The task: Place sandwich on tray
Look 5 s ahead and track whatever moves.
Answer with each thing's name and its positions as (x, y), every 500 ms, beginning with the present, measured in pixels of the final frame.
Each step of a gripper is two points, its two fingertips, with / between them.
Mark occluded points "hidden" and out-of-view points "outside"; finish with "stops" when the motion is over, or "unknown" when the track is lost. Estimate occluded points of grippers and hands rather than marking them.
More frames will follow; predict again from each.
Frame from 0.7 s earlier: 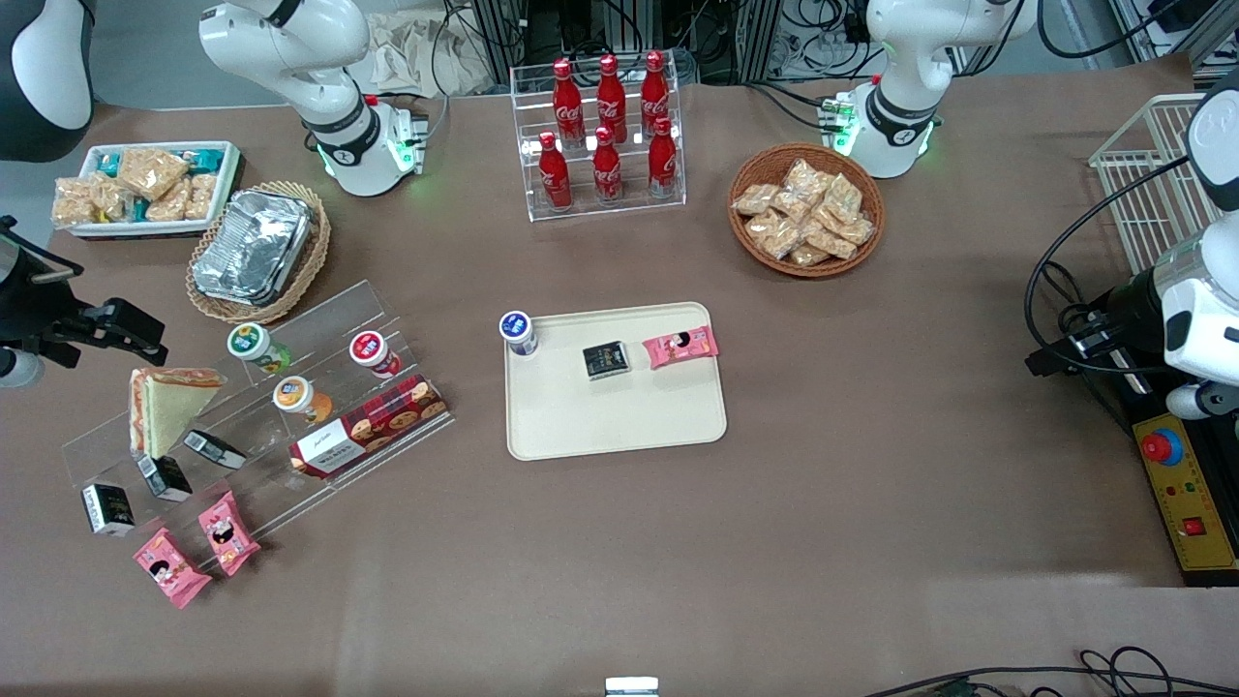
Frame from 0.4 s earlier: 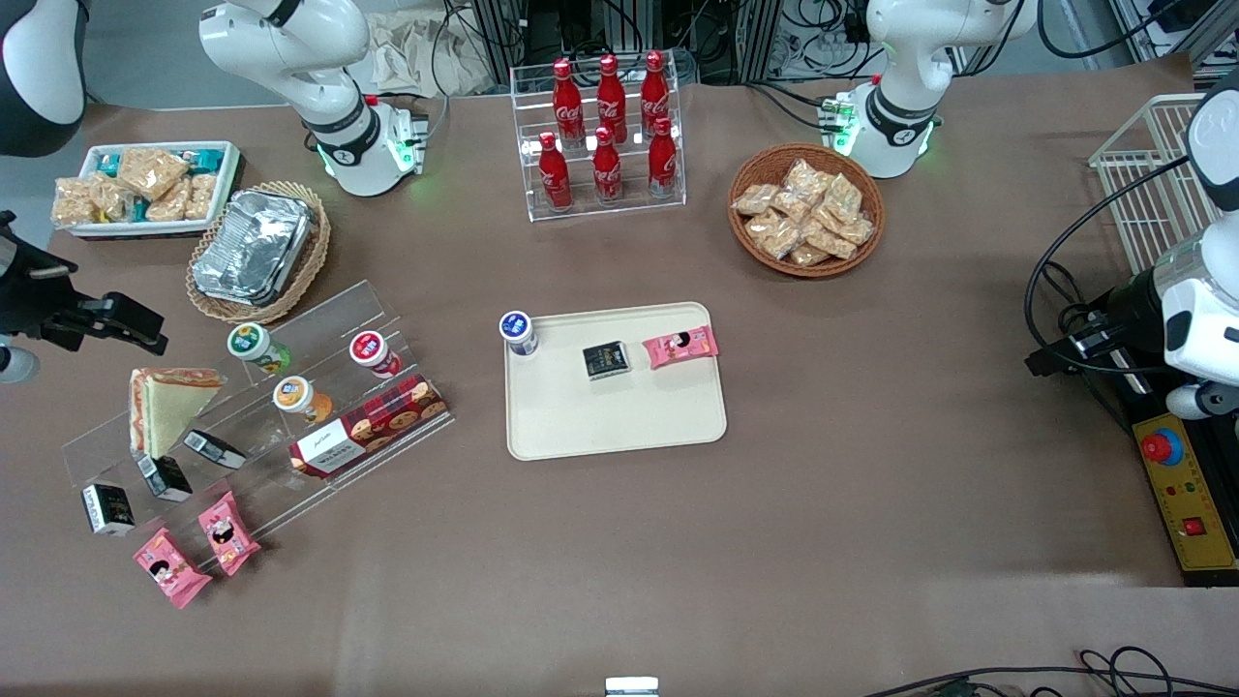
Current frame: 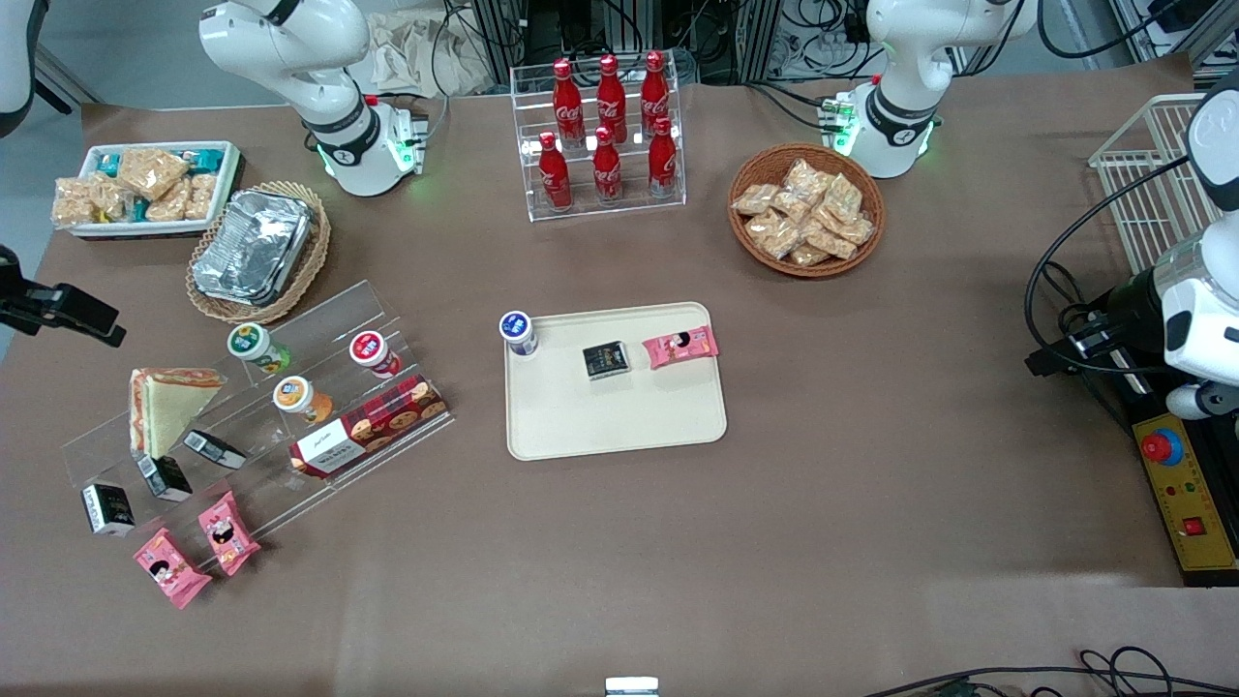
wrapped triangular sandwich: (170, 403) (170, 403) (170, 403) (170, 403) (170, 403) (170, 403) (159, 399) (140, 392) (121, 385) (181, 374) (331, 367)
gripper: (44, 328)/(120, 339) (31, 347)/(93, 372) (56, 373)/(107, 403) (89, 372)/(139, 399) (89, 382)/(138, 405) (131, 400)/(173, 423) (141, 398)/(179, 420) (152, 406)/(170, 414) (124, 400)/(135, 405) (142, 378)/(154, 383) (329, 361)/(338, 371)

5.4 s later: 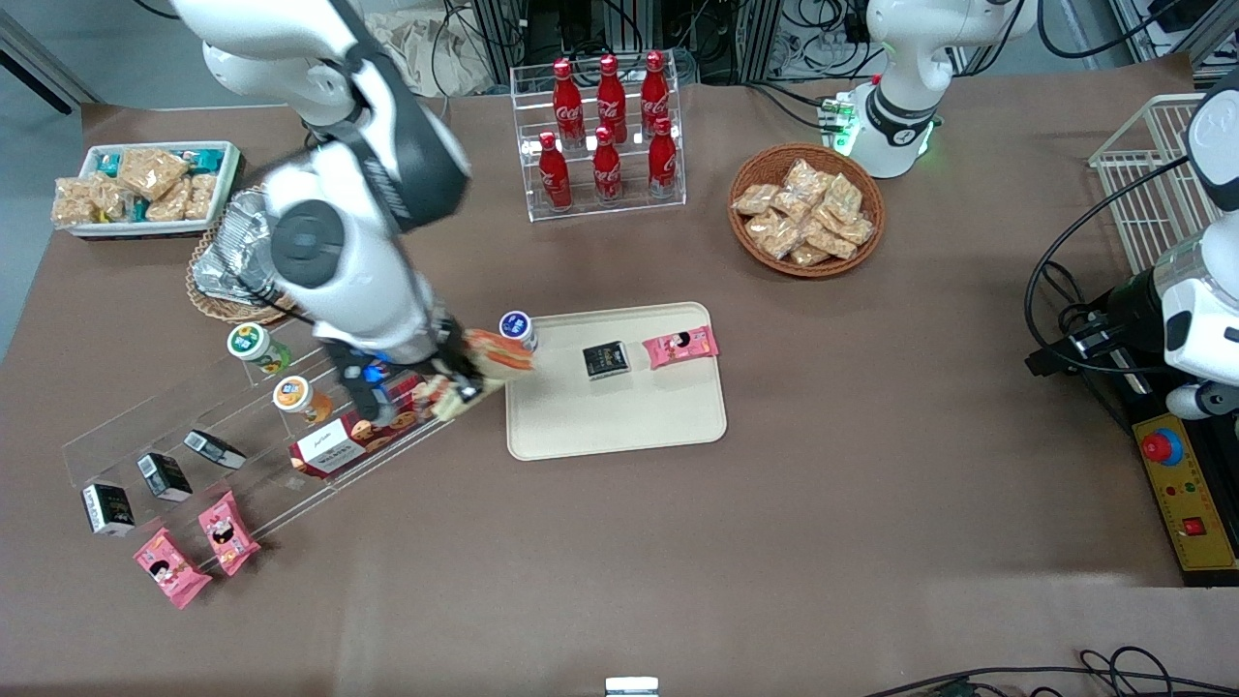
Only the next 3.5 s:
wrapped triangular sandwich: (480, 368) (556, 401) (598, 416) (612, 416) stops
gripper: (472, 373)/(479, 384) (556, 407)/(560, 419) (594, 420)/(596, 431) (610, 416)/(612, 429) (606, 406)/(619, 449) (582, 385)/(606, 432) (484, 367)/(528, 405) (290, 366)/(347, 383)

